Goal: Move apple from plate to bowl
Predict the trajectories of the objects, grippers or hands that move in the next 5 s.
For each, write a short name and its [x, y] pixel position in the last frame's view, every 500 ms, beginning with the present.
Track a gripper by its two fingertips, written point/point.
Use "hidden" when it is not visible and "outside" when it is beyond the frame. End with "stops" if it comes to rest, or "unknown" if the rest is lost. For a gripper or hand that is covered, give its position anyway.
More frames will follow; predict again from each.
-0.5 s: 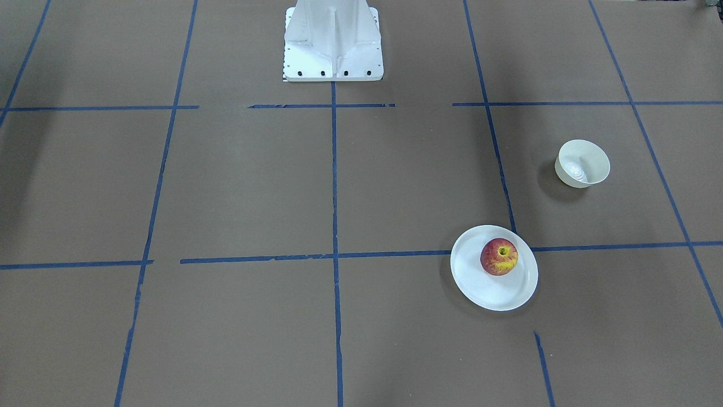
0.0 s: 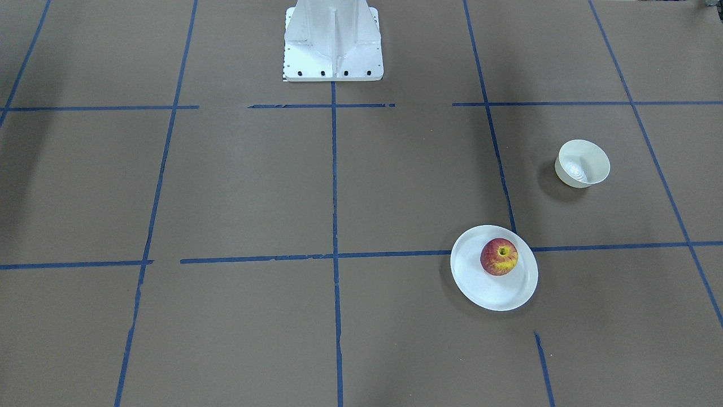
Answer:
red-yellow apple: [499, 257] [499, 257] [499, 257] [499, 257] [499, 257] [499, 257] [499, 257] [500, 257] [505, 256] [543, 242] [605, 184]
robot's left gripper: outside outside outside [650, 220]/[606, 219] [568, 248]/[527, 253] [534, 257]/[496, 264] [517, 253]/[480, 259] [516, 259]/[479, 264] [511, 262]/[483, 266] [547, 252]/[517, 258] [616, 187]/[581, 190]

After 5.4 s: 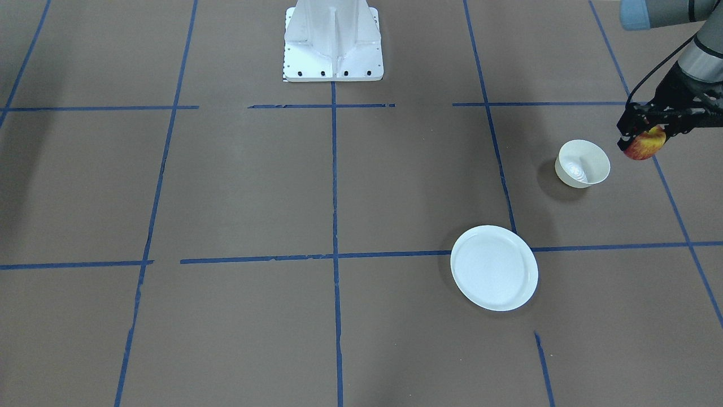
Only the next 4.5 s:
red-yellow apple: [644, 141] [623, 148] [602, 155] [586, 159] [581, 158] stops
robot's left gripper: [651, 149]/[620, 150] [628, 153]/[603, 157] [601, 163]/[576, 168] [592, 163]/[568, 167] [595, 160]/[563, 165] [610, 156]/[576, 158] [713, 153]/[669, 151] outside outside outside

